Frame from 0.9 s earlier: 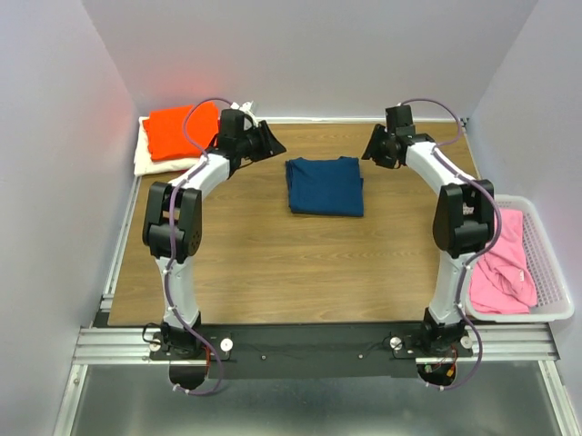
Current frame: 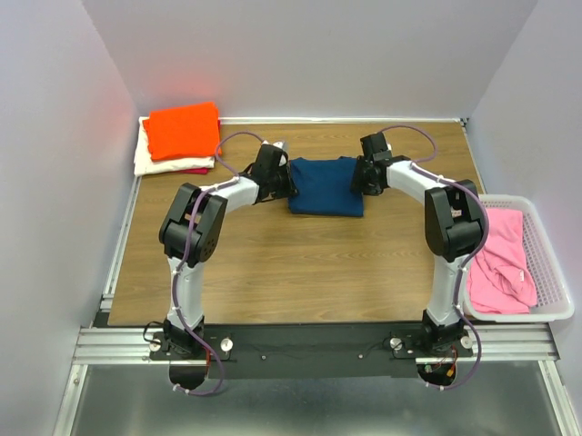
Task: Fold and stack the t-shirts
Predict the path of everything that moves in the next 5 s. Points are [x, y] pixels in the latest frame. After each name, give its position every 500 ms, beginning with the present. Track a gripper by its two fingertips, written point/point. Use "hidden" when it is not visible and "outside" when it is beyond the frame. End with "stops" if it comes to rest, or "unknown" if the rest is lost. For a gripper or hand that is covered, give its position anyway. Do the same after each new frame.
folded navy blue t-shirt: [325, 186] [327, 193] [326, 200] [326, 200] [329, 200] [321, 193] [251, 149] [219, 128] [215, 123] [205, 103] [191, 109]
robot's left gripper: [298, 192]/[298, 192] [300, 204]/[300, 204] [280, 196]/[292, 194] [284, 205]/[297, 202] [296, 200]/[302, 199] [291, 187]/[291, 187] [233, 135]/[233, 135] [205, 112]/[205, 112] [201, 105]/[201, 105] [193, 86]/[193, 86] [172, 90]/[173, 90]

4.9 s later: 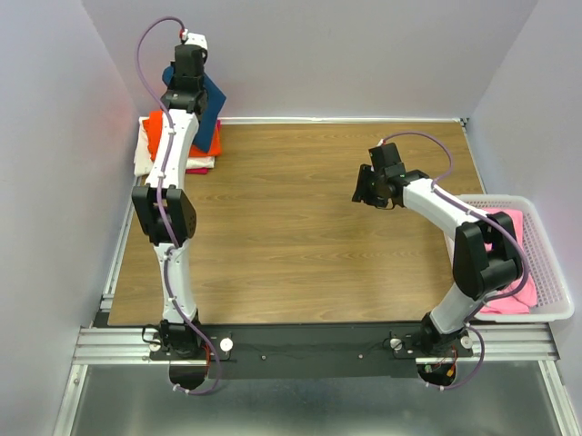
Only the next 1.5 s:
folded navy blue t-shirt: [195, 105] [175, 126] stops
robot's left gripper: [179, 88]/[179, 88] [132, 105]/[160, 100] [167, 103]/[194, 94] [230, 144]/[259, 143]
robot's right gripper: [353, 199]/[366, 202] [353, 198]/[366, 201] [357, 192]/[370, 195] [378, 182]/[394, 188]

